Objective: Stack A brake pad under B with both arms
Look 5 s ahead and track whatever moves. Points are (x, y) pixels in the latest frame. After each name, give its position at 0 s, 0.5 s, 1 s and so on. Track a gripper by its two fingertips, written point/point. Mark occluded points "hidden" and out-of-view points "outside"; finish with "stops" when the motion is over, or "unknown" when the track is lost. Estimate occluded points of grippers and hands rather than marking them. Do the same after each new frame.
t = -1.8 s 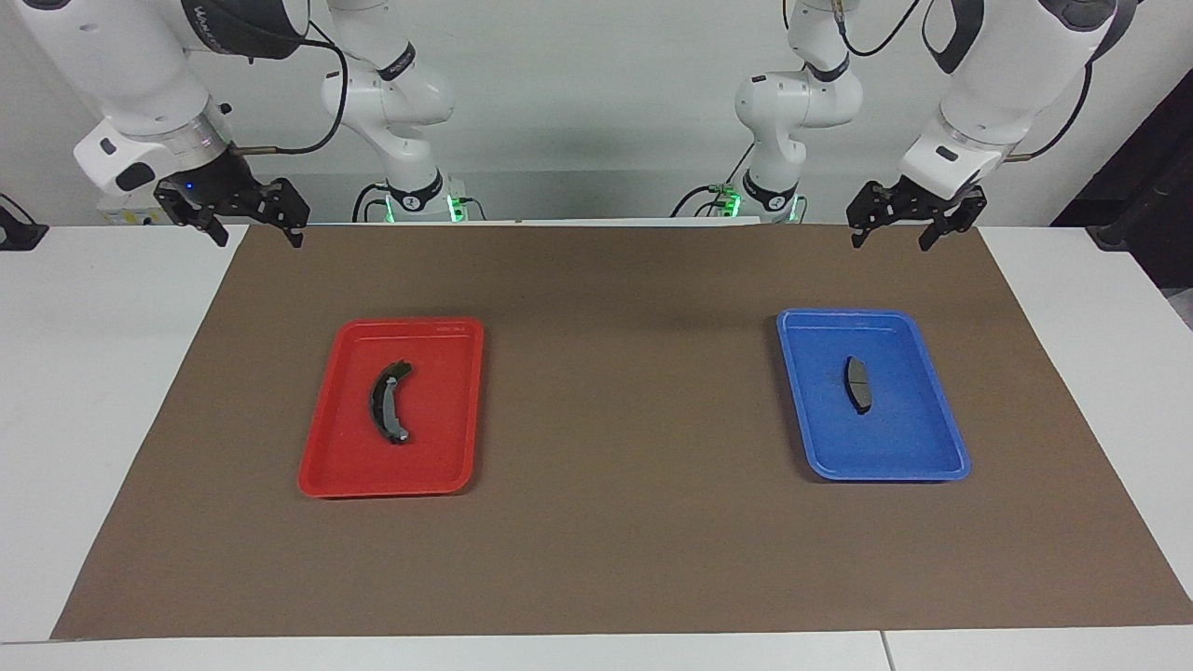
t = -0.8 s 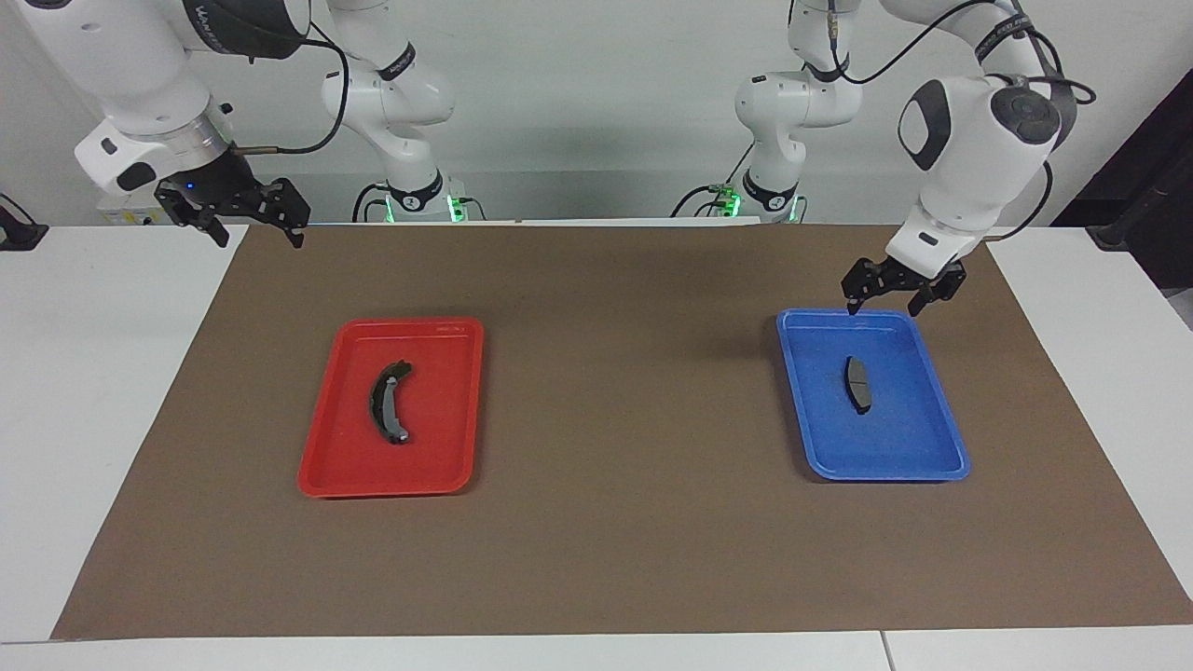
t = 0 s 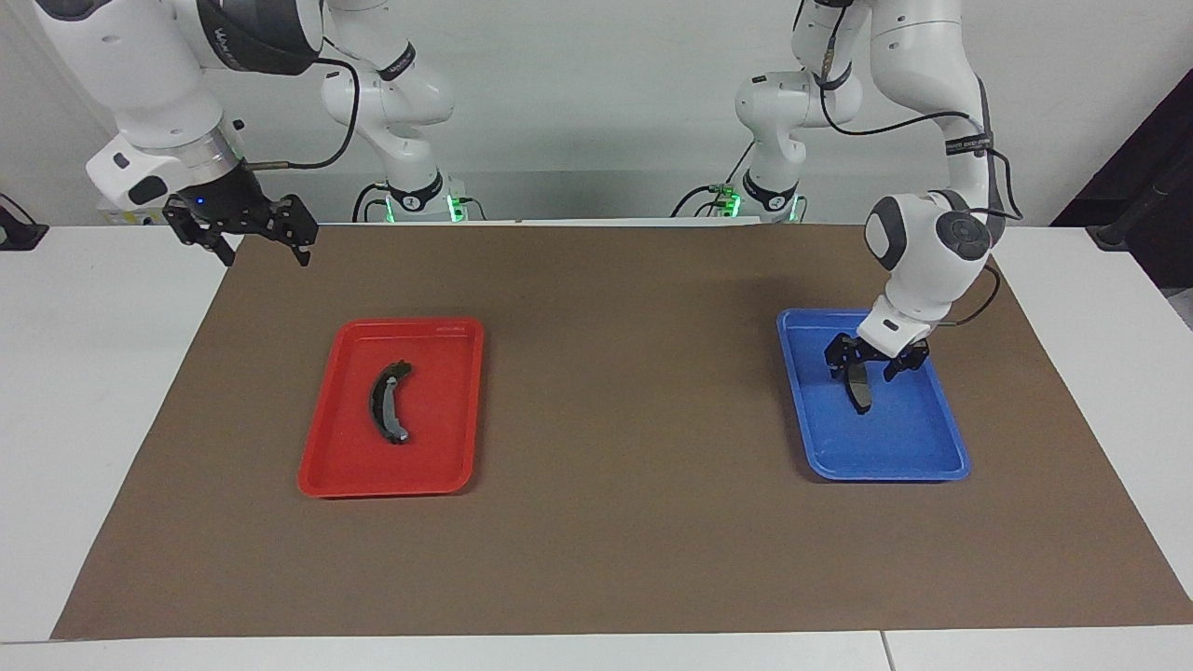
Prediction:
small flat grey brake pad: (858, 384) (858, 386) (864, 386) (869, 386) (811, 389) (679, 380) (604, 384) (585, 384) stops
robot's left gripper: (837, 376)/(887, 378) (836, 383)/(882, 384) (852, 385)/(873, 385) (858, 383)/(879, 383) (802, 385)/(825, 383) (656, 379)/(678, 377) (586, 382)/(608, 381) (572, 387)/(593, 386) (572, 392)/(593, 391) (570, 401)/(617, 398) (599, 386)/(650, 378)
robot's right gripper: (232, 259)/(302, 259) (259, 310)/(324, 310) (307, 362)/(365, 359) (354, 390)/(408, 386) (365, 396)/(407, 392) (368, 398)/(407, 394) (368, 399)/(401, 395) (372, 399)/(397, 396) (369, 399)/(392, 397) (353, 389)/(378, 387) (380, 380)/(405, 377)

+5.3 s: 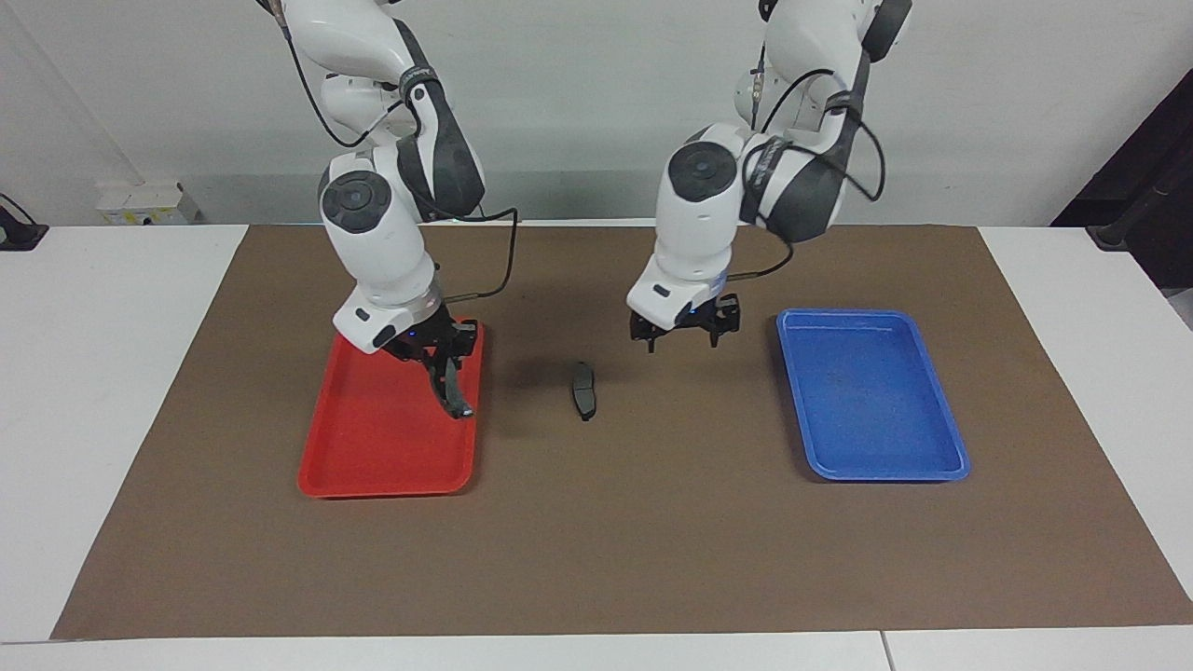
long curved dark brake pad: (449, 378) (535, 362) (578, 377) (583, 383) stops
robot's left gripper: (654, 350)/(711, 344) (816, 295)/(880, 291) (880, 269)/(945, 269) (867, 280)/(930, 280) (868, 278)/(931, 279) (867, 278)/(930, 279) (861, 277)/(924, 279) stops
robot's right gripper: (430, 368)/(455, 366) (519, 352)/(543, 352) (558, 371)/(581, 369) (565, 378)/(586, 376) (560, 382)/(582, 380) (561, 382)/(582, 381) (551, 384)/(591, 381) (432, 337)/(491, 336) (288, 260)/(353, 261) (249, 229)/(315, 229) (257, 246)/(322, 246)

